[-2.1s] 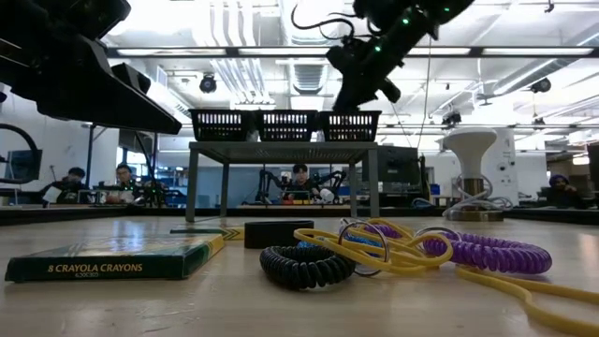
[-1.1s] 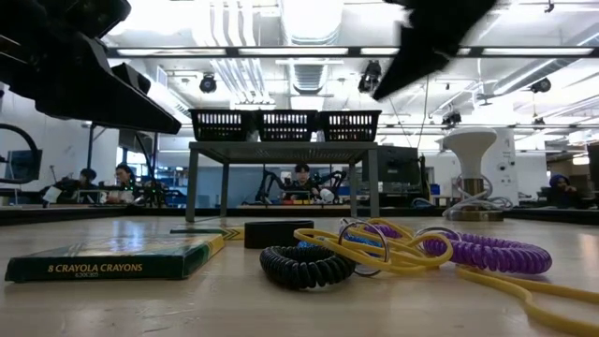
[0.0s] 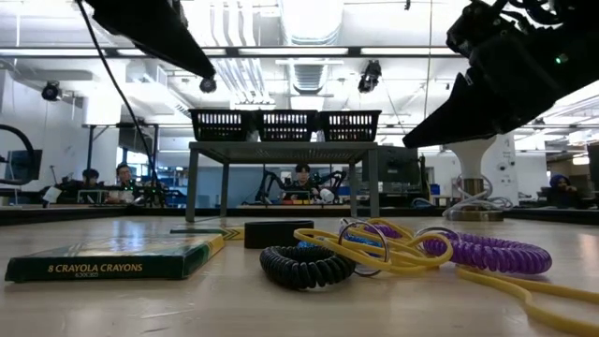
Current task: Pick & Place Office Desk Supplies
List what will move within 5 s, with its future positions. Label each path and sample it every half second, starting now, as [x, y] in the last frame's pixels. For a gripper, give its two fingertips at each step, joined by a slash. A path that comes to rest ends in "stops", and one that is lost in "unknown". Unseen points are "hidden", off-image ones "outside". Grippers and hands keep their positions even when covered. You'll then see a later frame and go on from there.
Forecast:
yellow and green crayon box: [219, 233] [219, 233] [219, 233] [219, 233] [219, 233] [219, 233] [204, 233] [185, 233] [166, 233] [167, 225] [176, 203]
robot's left gripper: [212, 74]/[208, 70] [178, 108]/[180, 105] [206, 114]/[203, 109] [226, 92]/[224, 88] [188, 114]/[185, 112] [158, 156]/[156, 151] [144, 200]/[139, 196] [139, 203]/[139, 203] [84, 242]/[84, 242] [90, 250]/[90, 250] [123, 230]/[123, 230]
robot's right gripper: [405, 144]/[407, 145] [385, 136]/[386, 133] [389, 148]/[376, 152] [349, 121]/[337, 125] [304, 117]/[307, 132] [293, 187]/[294, 192] [287, 231]/[300, 245] [247, 226]/[265, 250] [224, 220]/[244, 244] [219, 224]/[241, 251] [189, 231]/[213, 250]

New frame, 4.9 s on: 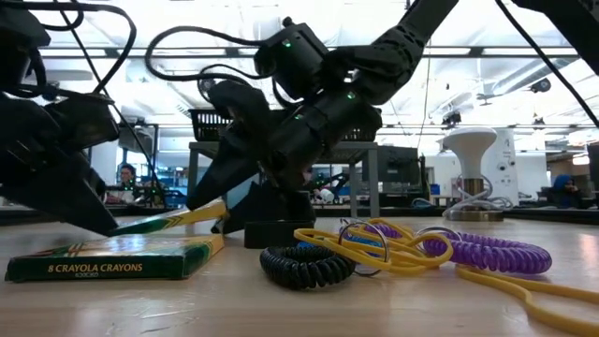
yellow and green crayon box: [168, 219] [210, 139] [241, 67] [245, 58] [222, 51] [200, 54] [195, 53] [190, 52] [181, 45] [163, 18] [162, 14]
robot's left gripper: [118, 236]/[118, 236] [129, 201]/[129, 201] [139, 163]/[139, 163] [185, 32]/[186, 28] [200, 38]/[201, 26] [205, 34]/[199, 20] [200, 31]/[199, 28] [198, 33]/[197, 30] [176, 35]/[174, 33] [152, 1]/outside [153, 2]/outside
robot's right gripper: [189, 227]/[213, 251] [227, 223]/[230, 225] [252, 37]/[253, 38] [257, 90]/[258, 90] [236, 76]/[237, 77] [207, 74]/[208, 76] [205, 71]/[206, 73] [216, 61]/[220, 68] [241, 65]/[248, 82] outside/[210, 18] [170, 12]/[179, 35]

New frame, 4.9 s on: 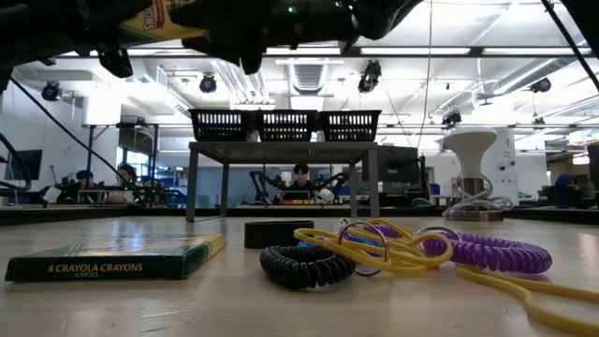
yellow and green crayon box: [163, 14] [161, 14] [210, 27] [235, 73] [235, 96] [230, 116] [226, 125] stops
robot's left gripper: [153, 2]/outside [156, 10]/[151, 3] [173, 85]/[172, 74] [168, 87]/[173, 81] [167, 87]/[173, 81] [167, 87]/[173, 81] [168, 87]/[173, 81] [162, 78]/[159, 73] [126, 93]/[115, 85] [104, 154]/[98, 146] [159, 173]/[173, 155]
robot's right gripper: [171, 15]/[181, 39] [174, 23]/[176, 27] [237, 18]/[238, 19] [245, 78]/[247, 78] [245, 111]/[247, 111] [238, 104]/[246, 102] [228, 92]/[239, 91] [243, 58]/[248, 61] [283, 64]/[285, 67] [288, 107]/[287, 109] [297, 123]/[296, 123]

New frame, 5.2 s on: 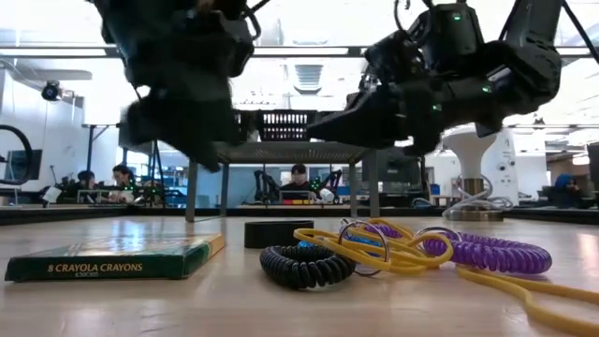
wide black wristband: [279, 234] [279, 234] [279, 234] [278, 185] [277, 137] hidden hidden hidden hidden hidden hidden
robot's left gripper: [222, 168]/[240, 145] [279, 198]/[294, 191] [276, 237]/[285, 236] [292, 81]/[292, 80] [279, 102]/[281, 101] [269, 84]/[283, 72] [164, 11]/outside [123, 105]/[107, 82] [113, 136]/[97, 118] [114, 135]/[98, 117] [123, 123]/[111, 102]
robot's right gripper: [306, 134]/[304, 133] [347, 121]/[347, 120] [353, 121]/[352, 121] [356, 130]/[355, 129] [372, 169]/[371, 168] [364, 136]/[363, 137] [343, 125]/[340, 128] [368, 175]/[341, 183] [382, 234]/[366, 231] [369, 203]/[365, 204] [315, 63]/[315, 63]

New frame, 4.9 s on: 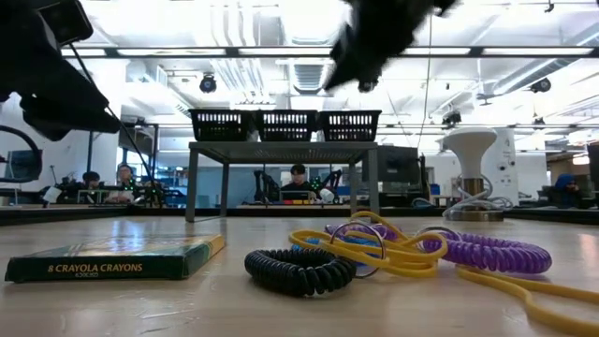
purple coil keychain: [364, 233] [364, 233] [364, 233] [363, 233] [362, 232] [341, 135] [331, 77] [338, 101] hidden hidden hidden
robot's left gripper: [120, 126]/[106, 104] [141, 109]/[137, 91] [142, 107]/[139, 90] [141, 108]/[138, 88] [142, 107]/[138, 88] [142, 106]/[139, 87] [145, 102]/[142, 83] [149, 92]/[149, 73] [152, 92]/[153, 72] [160, 59]/[159, 35] [181, 9]/outside
robot's right gripper: [328, 88]/[328, 88] [323, 36]/[323, 36] [352, 71]/[351, 75] [350, 172]/[345, 186] [354, 246]/[350, 245] [336, 129]/[336, 130] [324, 52]/[325, 52] [341, 97]/[342, 96] [336, 96]/[343, 95] [358, 25]/[354, 33] [452, 41]/[433, 68]

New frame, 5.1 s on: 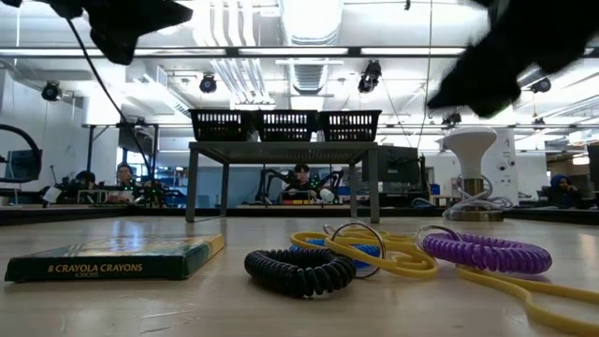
yellow rubber band: [368, 241] [368, 241] [368, 241] [339, 215] [275, 139] [253, 43] [286, 75] [290, 120] hidden hidden hidden
robot's left gripper: [193, 14]/outside [296, 164]/[309, 151] [325, 235]/[333, 236] [312, 166]/[312, 166] [289, 86]/[289, 86] outside [285, 43]/[285, 43] [278, 104]/[281, 103] [254, 49]/[257, 39] [208, 101]/[208, 87] [174, 163]/[176, 150]
robot's right gripper: [447, 81]/[431, 103] [421, 155]/[424, 151] [430, 166]/[430, 164] [440, 180]/[441, 179] [439, 184]/[441, 182] [435, 202]/[441, 197] [420, 183]/[426, 178] [419, 189]/[424, 185] [404, 181]/[408, 178] [369, 178]/[363, 181] [340, 242]/[335, 237]

